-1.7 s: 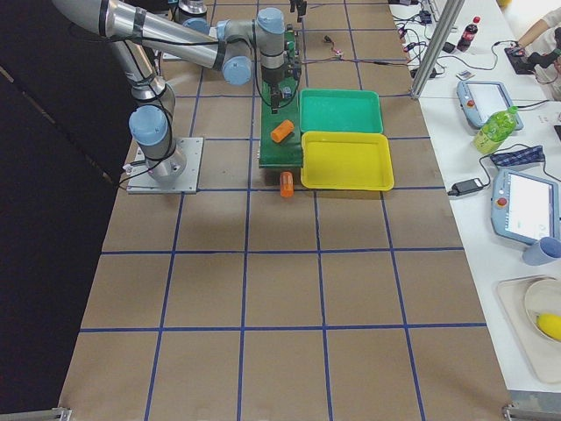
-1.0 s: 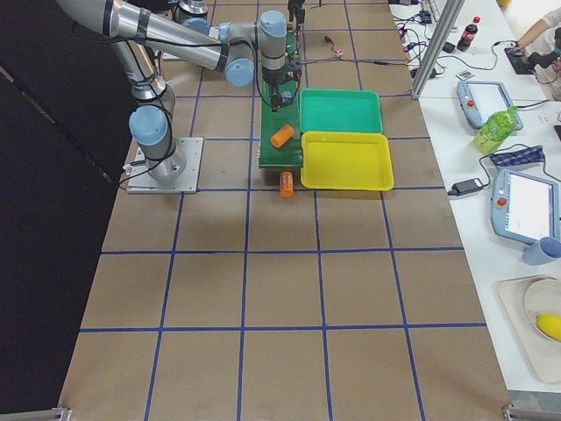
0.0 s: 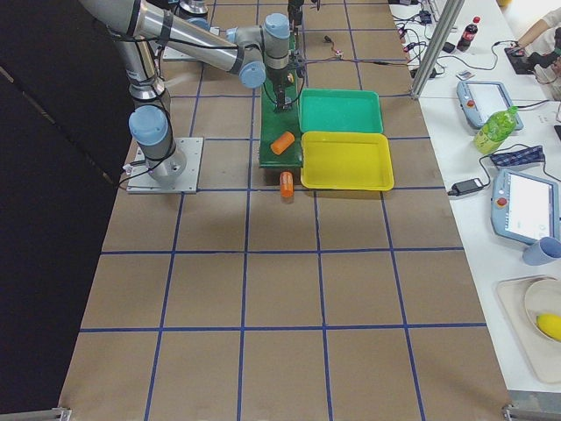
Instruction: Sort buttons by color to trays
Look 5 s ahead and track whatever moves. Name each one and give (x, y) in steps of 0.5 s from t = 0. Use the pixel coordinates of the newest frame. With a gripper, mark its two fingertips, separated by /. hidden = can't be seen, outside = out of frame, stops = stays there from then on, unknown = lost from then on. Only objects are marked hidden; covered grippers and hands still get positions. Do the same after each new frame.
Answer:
orange cylinder: (282, 143) (283, 146) (283, 149) (283, 153) (275, 168) (266, 184) (257, 196) (248, 196) (242, 196) stops
green push button: (286, 102) (286, 104) (286, 106) (286, 108) (302, 111) (318, 114) (330, 117) stops
yellow push button: (284, 79) (284, 82) (284, 84) (284, 87) (284, 90) (283, 93) (283, 96) (284, 100) (284, 102) stops
robot's left gripper: (288, 24)/(293, 32) (287, 23)/(292, 32) (288, 21)/(293, 29) (288, 22)/(292, 31) (287, 24)/(291, 33) (287, 26)/(290, 34) (291, 20)/(295, 27) (293, 17)/(302, 23) (282, 30)/(294, 34) (279, 32)/(293, 36) (281, 29)/(297, 33)
robot's right gripper: (276, 91)/(280, 107) (275, 96)/(278, 110) (273, 105)/(276, 114) (276, 108)/(277, 115) (300, 101)/(302, 108) (323, 105)/(326, 112) (322, 98)/(328, 113) (312, 91)/(317, 106) (288, 93)/(292, 108) (278, 97)/(282, 112) (277, 102)/(280, 115)

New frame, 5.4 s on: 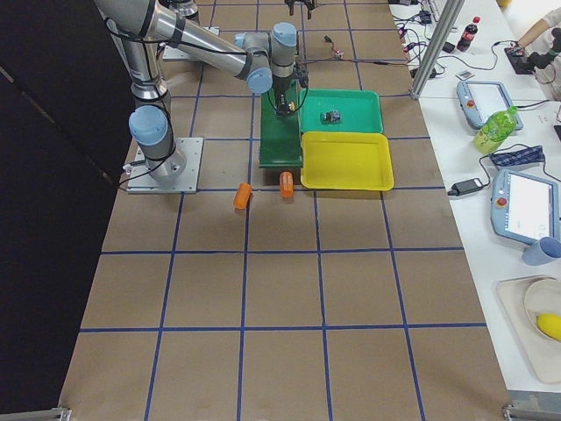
yellow push button: (285, 108) (309, 112) (320, 128) (324, 150) (327, 168) stops
green push button: hidden hidden hidden hidden (287, 85) hidden hidden hidden hidden (288, 102) (288, 103)
robot's left gripper: (291, 15)/(307, 18) outside outside outside outside stops
robot's right gripper: (278, 109)/(279, 114) (297, 108)/(298, 114) (326, 131)/(328, 137) (328, 159)/(330, 165) (321, 150)/(327, 165) (297, 127)/(304, 144) (274, 124)/(281, 141) (275, 122)/(282, 139) (284, 118)/(291, 135) (288, 116)/(293, 134) (288, 112)/(290, 129)

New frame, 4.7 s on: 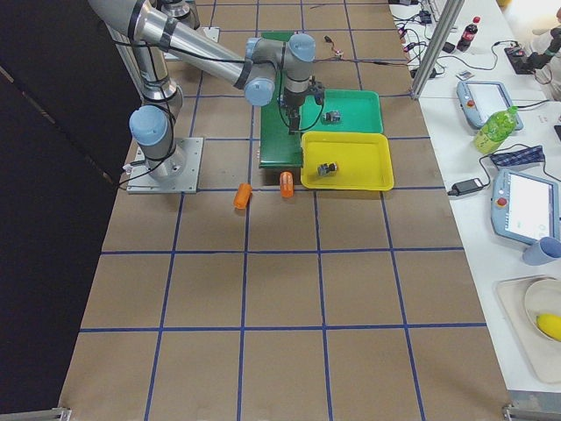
green push button: (288, 102) (288, 104) (288, 107) (288, 110) (288, 113) (288, 118) (294, 119) (318, 109) (325, 114) (330, 122) (332, 126)
robot's right gripper: (289, 116)/(292, 133) (287, 108)/(290, 124) (287, 105)/(287, 121) (287, 105)/(287, 121) (288, 107)/(289, 123) (288, 112)/(289, 126) (291, 117)/(291, 124) (315, 107)/(316, 114) (333, 101)/(335, 110) (329, 95)/(332, 112) (307, 91)/(309, 108)

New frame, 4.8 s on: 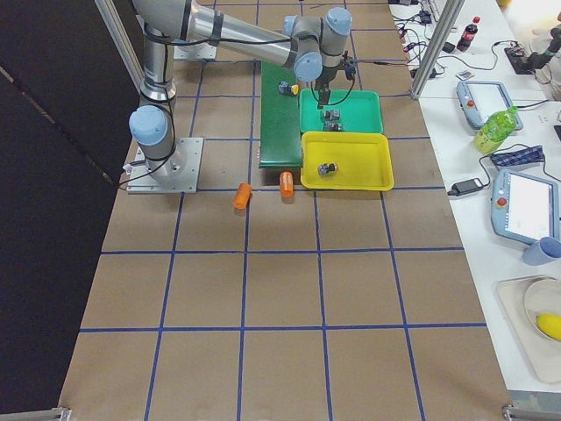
yellow push button: (288, 89) (289, 92) (289, 95) (289, 98) (289, 100) (289, 103) (289, 106) (290, 108) (290, 111) (290, 113) (297, 112)
robot's right gripper: (317, 90)/(320, 108) (292, 97)/(294, 113) (283, 104)/(284, 120) (282, 107)/(282, 124) (282, 110)/(282, 126) (283, 108)/(283, 125) (284, 104)/(283, 121) (285, 101)/(284, 118) (285, 101)/(285, 118) (286, 107)/(286, 122) (292, 112)/(293, 117)

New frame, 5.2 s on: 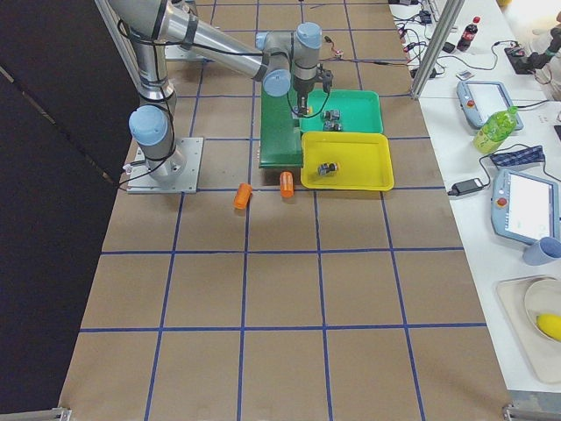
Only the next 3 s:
yellow push button: (302, 111) (315, 131) (327, 151) (325, 156) (323, 160) stops
robot's right gripper: (302, 111)/(302, 117) (328, 128)/(328, 134) (330, 127)/(331, 139) (326, 91)/(328, 109) (309, 50)/(312, 67) (298, 46)/(300, 63) (294, 47)/(296, 64)

